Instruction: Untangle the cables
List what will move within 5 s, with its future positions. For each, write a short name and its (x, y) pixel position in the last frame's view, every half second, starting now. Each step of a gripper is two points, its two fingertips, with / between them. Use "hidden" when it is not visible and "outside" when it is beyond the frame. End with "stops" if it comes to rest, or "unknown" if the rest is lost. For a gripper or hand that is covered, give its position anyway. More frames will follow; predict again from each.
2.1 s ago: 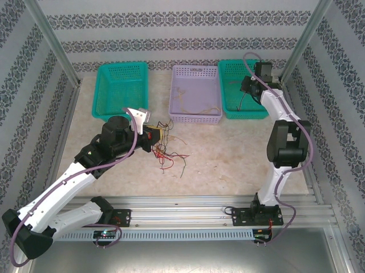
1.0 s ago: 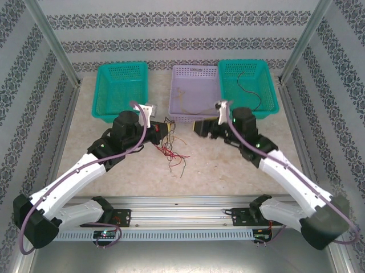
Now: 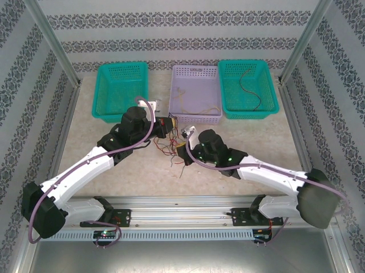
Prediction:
red cable: (174, 149) (195, 137) (220, 134) (236, 130) (249, 124) (253, 104) (247, 83) (245, 82) (247, 90) (248, 98) (249, 101)
red cable: (168, 141) (178, 136) (198, 142) (186, 145) (165, 146) (159, 148) (162, 149) (163, 149) (163, 149) (163, 150) (169, 150)
black cable: (173, 136) (178, 133) (183, 133) (174, 138) (162, 143) (160, 146) (163, 146) (164, 146) (165, 146) (165, 146) (171, 144)
black cable: (176, 145) (179, 138) (187, 134) (178, 133) (166, 133) (164, 134) (169, 132) (170, 129) (171, 129) (171, 129) (178, 128)
black cable: (172, 140) (177, 135) (184, 141) (175, 145) (162, 147) (160, 149) (162, 150) (163, 151) (163, 151) (163, 151) (167, 151)
yellow cable: (174, 140) (181, 138) (196, 141) (184, 142) (165, 141) (164, 143) (172, 150) (175, 155) (175, 155) (175, 156) (183, 161)
robot's left gripper: (174, 121)/(174, 121) (164, 119)/(164, 119) (153, 122)/(153, 122) (145, 121)/(145, 121) (141, 122)/(141, 122) (157, 127)/(157, 127) (168, 131)/(168, 131) (171, 131)/(171, 131) stops
robot's right gripper: (176, 148)/(176, 147) (212, 134)/(212, 134) (246, 130)/(246, 130) (264, 135)/(264, 135) (265, 135)/(265, 135) (266, 107)/(266, 107) (260, 83)/(260, 83) (251, 78)/(251, 78) (249, 81)/(254, 84) (247, 83)/(257, 88) (233, 79)/(245, 84)

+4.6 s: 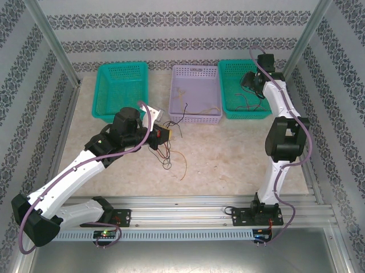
red cable: (163, 150) (171, 150) (179, 151) (182, 153) (183, 154) stops
black cable: (165, 146) (173, 144) (181, 142) (186, 142) (189, 142) stops
black cable: (171, 129) (179, 128) (188, 127) (191, 128) (192, 129) (192, 129) (191, 130) (189, 133) (189, 133) (187, 137) (185, 157)
black cable: (163, 151) (168, 151) (174, 151) (177, 152) stops
yellow cable: (175, 156) (186, 163) (196, 170) (201, 173) (204, 173) stops
robot's left gripper: (171, 132)/(171, 132) (173, 130)/(173, 130) (187, 130)/(187, 130) (189, 130)/(189, 130) (187, 130)/(187, 130) (186, 130)/(186, 130) (186, 131)/(186, 131) (186, 133)/(186, 133) (187, 132)/(187, 132) (185, 131)/(190, 134) (177, 129)/(188, 135)
robot's right gripper: (247, 83)/(257, 88) (225, 83)/(237, 87) (194, 136)/(202, 132) (186, 149)/(191, 143) (186, 145)/(191, 141) (186, 144)/(190, 140) (186, 142)/(188, 140) (182, 143)/(185, 141) (180, 147)/(182, 144) (182, 143)/(182, 143) (191, 135)/(191, 135)

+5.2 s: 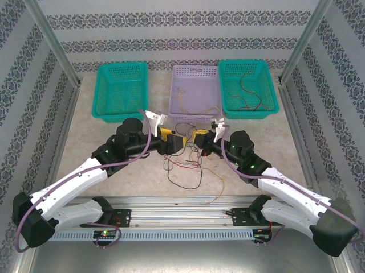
black cable: (189, 142) (189, 132) (189, 117) (176, 106) (161, 94) (145, 111) (149, 128) (150, 129) (154, 125) (150, 114) (134, 97)
black cable: (179, 154) (182, 150) stops
robot's left gripper: (176, 133)/(186, 139) (173, 148)/(182, 151) (171, 159)/(180, 162) (173, 161)/(180, 163) (161, 146)/(171, 152) (148, 132)/(165, 137) (136, 123)/(155, 127) (152, 126)/(152, 126) (150, 123)/(150, 123) (141, 106)/(141, 106) (122, 72)/(122, 72)
robot's right gripper: (193, 133)/(193, 133) (192, 109)/(192, 109) (189, 78)/(189, 78) (181, 56)/(181, 56) (152, 60)/(152, 60) (134, 87)/(134, 87) (138, 101)/(138, 101) (135, 110)/(135, 110) (159, 105)/(161, 104) (188, 110)/(198, 107) (205, 123)/(215, 120)

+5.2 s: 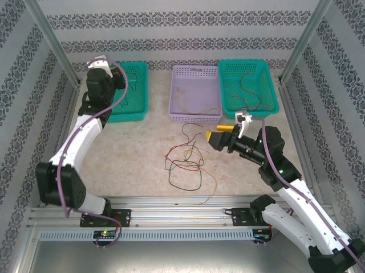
black cable: (127, 88) (131, 98) stops
yellow cable: (202, 170) (202, 170) (202, 170) (203, 169) (203, 169) (202, 149) (199, 118) (199, 76) (199, 52) (199, 66) (198, 85)
robot's left gripper: (116, 69)/(116, 69) (122, 86)/(130, 84) (111, 76)/(129, 69) (127, 101)/(147, 96) (142, 142)/(162, 142) (159, 161)/(177, 163) (163, 164)/(179, 165) (164, 164)/(173, 165) (164, 164)/(169, 164) (169, 166)/(170, 166) (170, 162)/(170, 162)
robot's right gripper: (207, 132)/(216, 128) (193, 152)/(204, 148) (195, 156)/(210, 156) (200, 156)/(211, 158) (203, 154)/(203, 154) (204, 118)/(204, 118) (205, 92)/(205, 92) (213, 59)/(213, 59) (213, 39)/(213, 39) (201, 74)/(201, 74) (202, 87)/(203, 87)

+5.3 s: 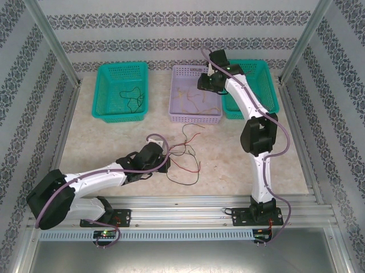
red cable: (184, 154) (184, 154) (182, 155) (176, 157) (172, 158) (172, 157) (173, 155) (178, 155) stops
black cable: (183, 165) (183, 165) (183, 162) (177, 139) (177, 133) (180, 129) (180, 129) (200, 145) (213, 132) (223, 131) (222, 132)
black cable: (184, 142) (184, 142) (184, 142) (178, 154) (176, 159) (177, 157) (180, 155) (183, 155) (185, 158) stops
robot's left gripper: (169, 161)/(169, 161) (170, 159)/(170, 159) (172, 155)/(172, 155) (169, 147)/(169, 147) (170, 140)/(170, 140) (174, 136)/(174, 136) (172, 132)/(172, 132) (164, 134)/(170, 135) (164, 140)/(172, 141) (167, 152)/(177, 153) (169, 155)/(176, 156)
robot's right gripper: (201, 87)/(207, 88) (192, 96)/(202, 96) (182, 157)/(191, 154) (181, 158)/(190, 154) (183, 155)/(191, 151) (168, 164)/(174, 159) (174, 159)/(174, 159) (201, 144)/(201, 144) (211, 136)/(211, 136) (219, 132)/(219, 132) (219, 134)/(219, 134)

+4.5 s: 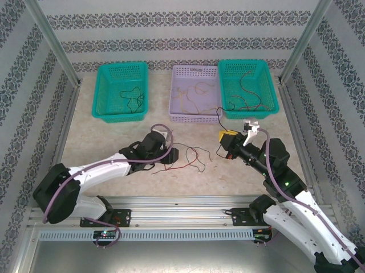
red cable: (179, 155) (179, 155) (179, 155) (179, 155) (177, 150) stops
black cable: (223, 131) (222, 132) (221, 135) (220, 139) (219, 142) (218, 143) (215, 142) (206, 142) (201, 142) (199, 143) (196, 140)
black cable: (185, 158) (185, 158) (185, 158) (185, 157) (180, 144) (150, 117) (105, 84) (108, 56) (118, 65) (128, 101) (130, 103)
robot's left gripper: (167, 152)/(177, 153) (169, 155)/(176, 156) (169, 152)/(174, 153) (170, 152)/(170, 152) (164, 127)/(164, 127) (126, 79)/(126, 79) (89, 20)/(89, 20) outside (97, 10)/(97, 10) (119, 65)/(121, 65) (127, 85)/(135, 83)
robot's right gripper: (219, 132)/(219, 132) (219, 134)/(219, 134) (218, 134)/(219, 134) (217, 137)/(217, 137) (217, 138)/(217, 138) (214, 138)/(214, 138) (211, 137)/(211, 137) (202, 140)/(202, 140) (197, 141)/(197, 141) (195, 141)/(195, 141) (194, 138)/(194, 138)

